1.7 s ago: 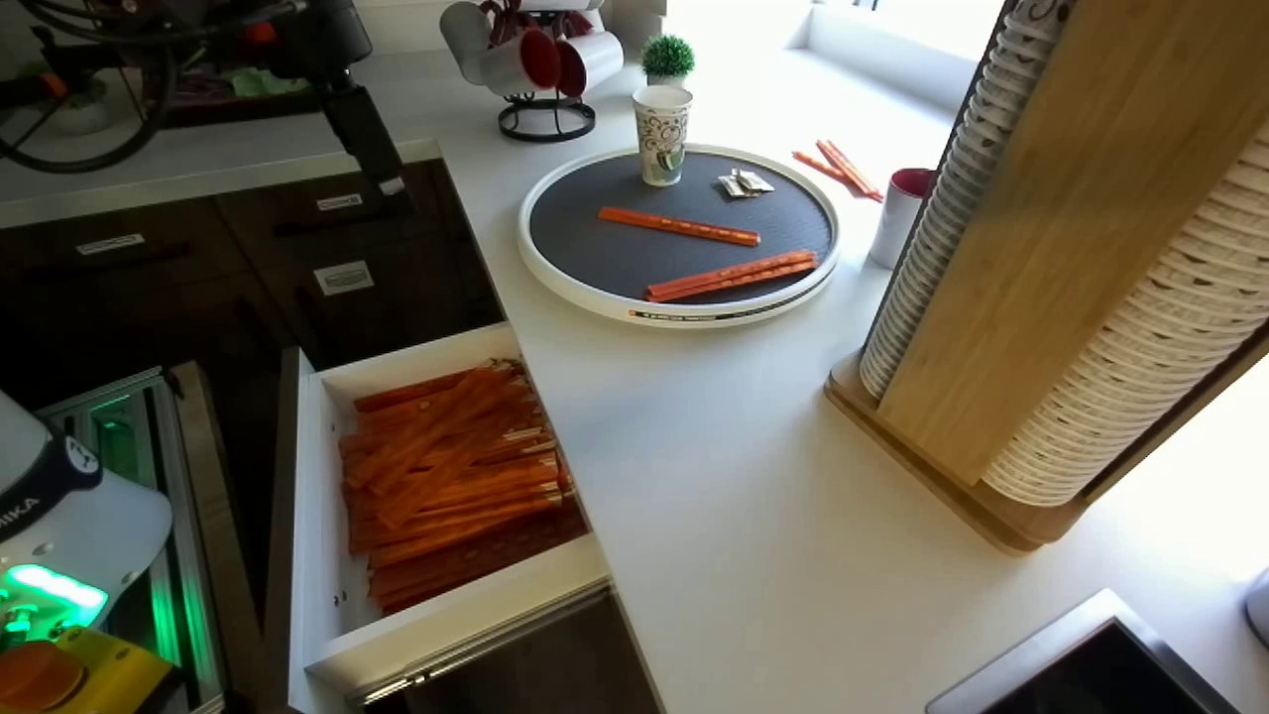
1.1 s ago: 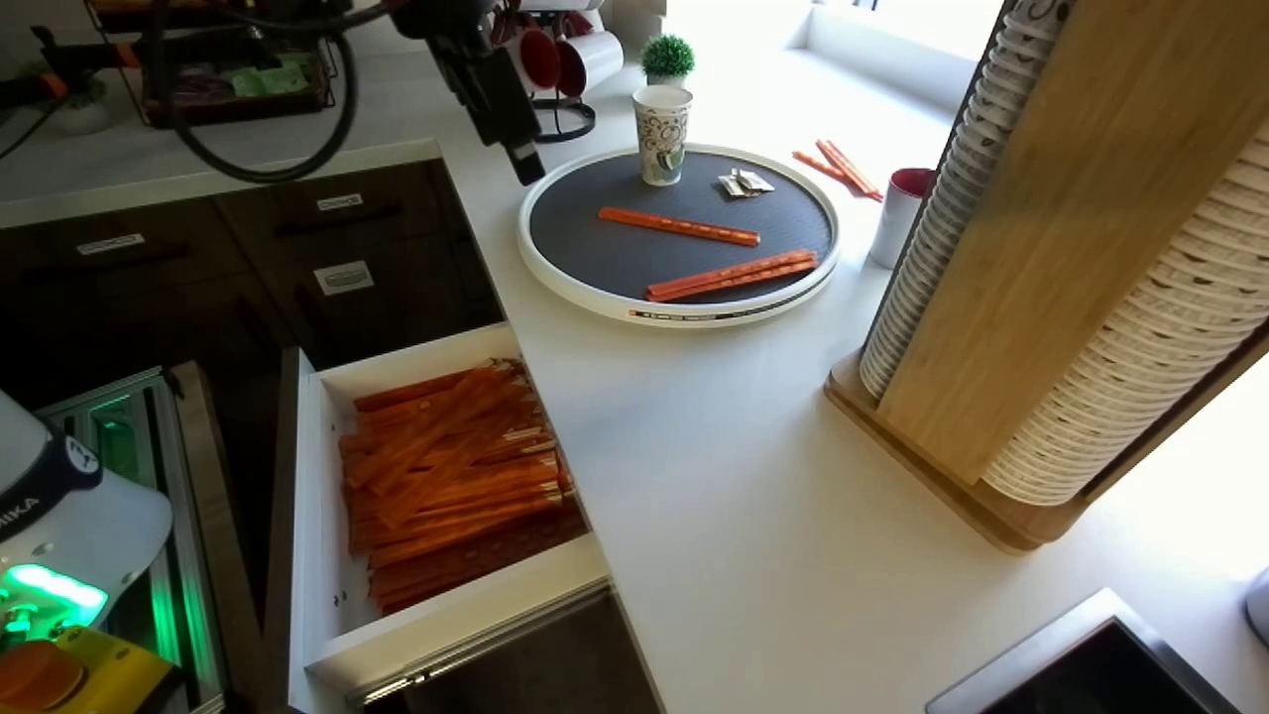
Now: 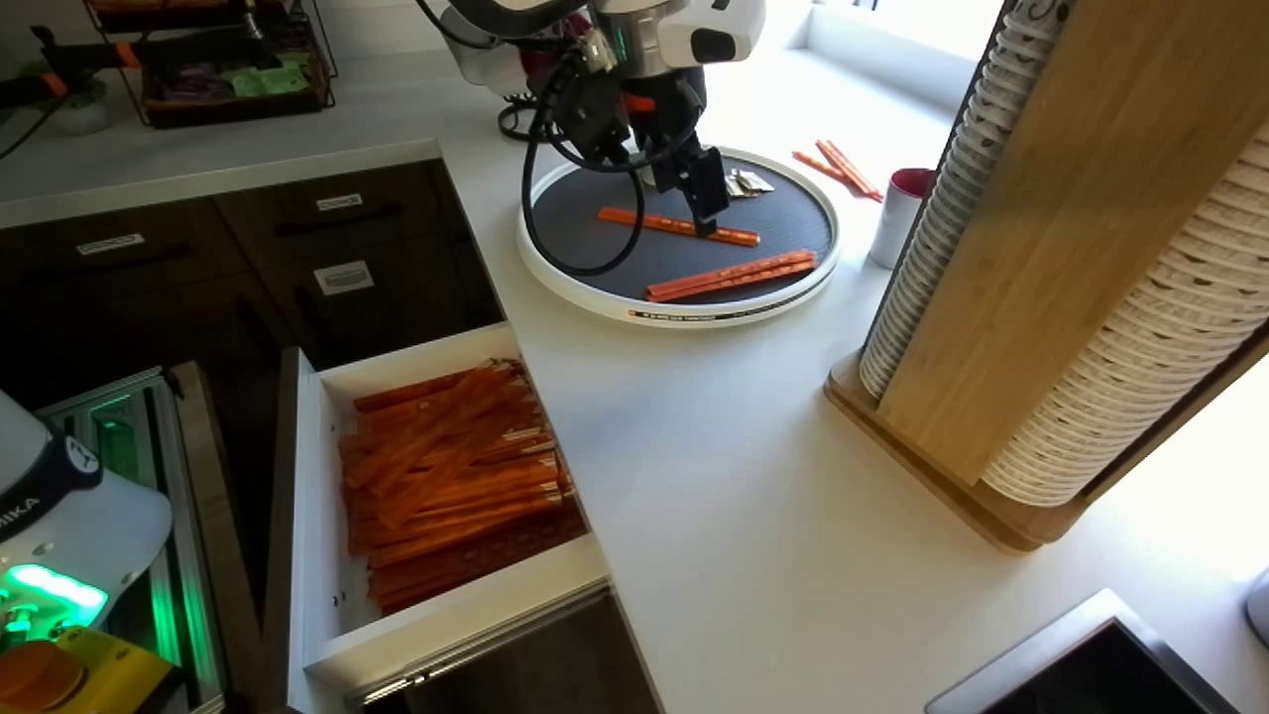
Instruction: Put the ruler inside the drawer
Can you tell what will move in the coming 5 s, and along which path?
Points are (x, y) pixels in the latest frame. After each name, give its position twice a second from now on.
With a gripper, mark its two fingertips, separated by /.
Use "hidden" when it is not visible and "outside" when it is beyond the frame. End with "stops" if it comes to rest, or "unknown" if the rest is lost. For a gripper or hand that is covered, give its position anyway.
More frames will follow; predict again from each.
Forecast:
orange wrapped straws: (732, 276) (732, 276) (732, 276) (732, 276) (733, 274) (736, 273) (731, 263) (715, 238) (682, 228) (611, 263) (582, 280)
gripper: (707, 233)/(668, 193) (706, 231)/(668, 189) (727, 264)/(692, 222) (734, 285)/(706, 251) (735, 288)/(718, 269) (738, 286)/(726, 273) (732, 278)/(727, 273) (710, 250)/(705, 245) (672, 241)/(669, 236) (601, 277)/(599, 271) (539, 317)/(538, 311)

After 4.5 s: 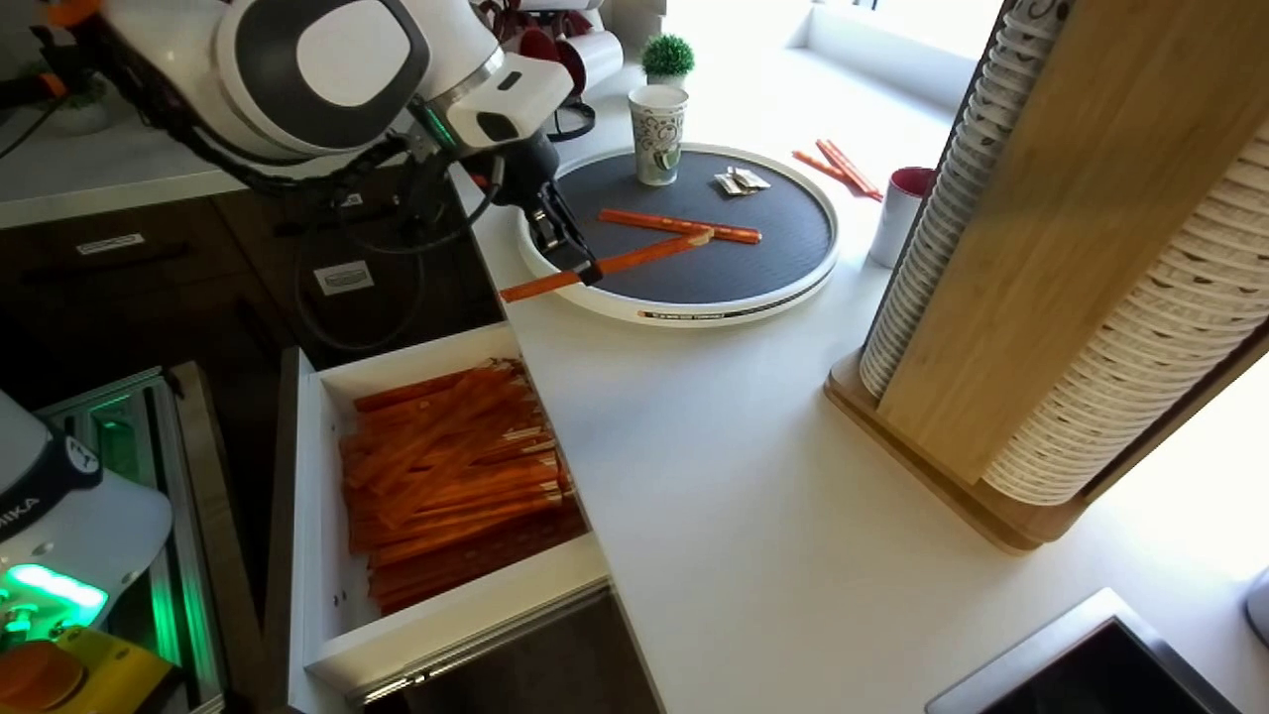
orange wrapped straws: (607, 266) (580, 281) (554, 295) (528, 311) (514, 343) (485, 371) (459, 398) (452, 415) stops
gripper: (596, 279)/(595, 273) (539, 317)/(538, 311) (537, 316)/(536, 311) (522, 322)/(521, 318) (501, 354)/(503, 350) (469, 378)/(474, 374) (444, 402)/(451, 398) (433, 420)/(440, 415) (454, 417)/(458, 412) (464, 419)/(468, 401) (482, 351)/(473, 316)

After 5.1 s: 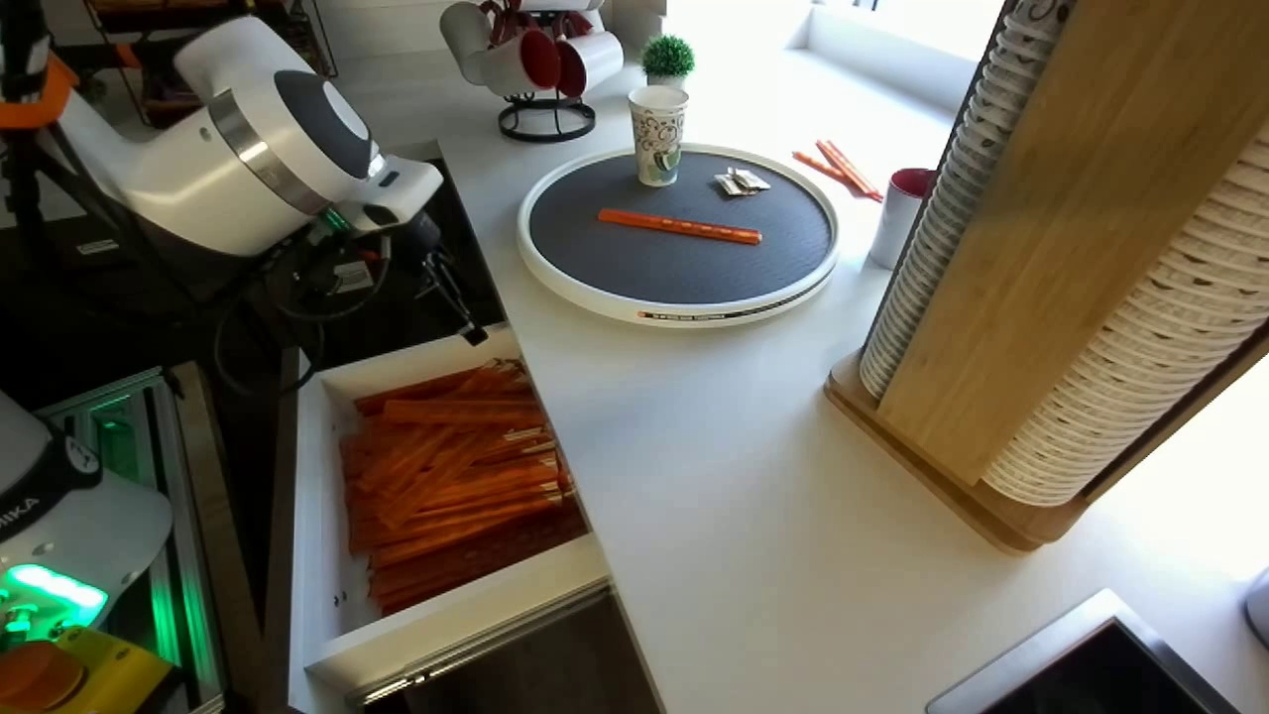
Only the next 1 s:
gripper: (482, 339)/(472, 302) (478, 271)/(459, 223) (450, 281)/(437, 225)

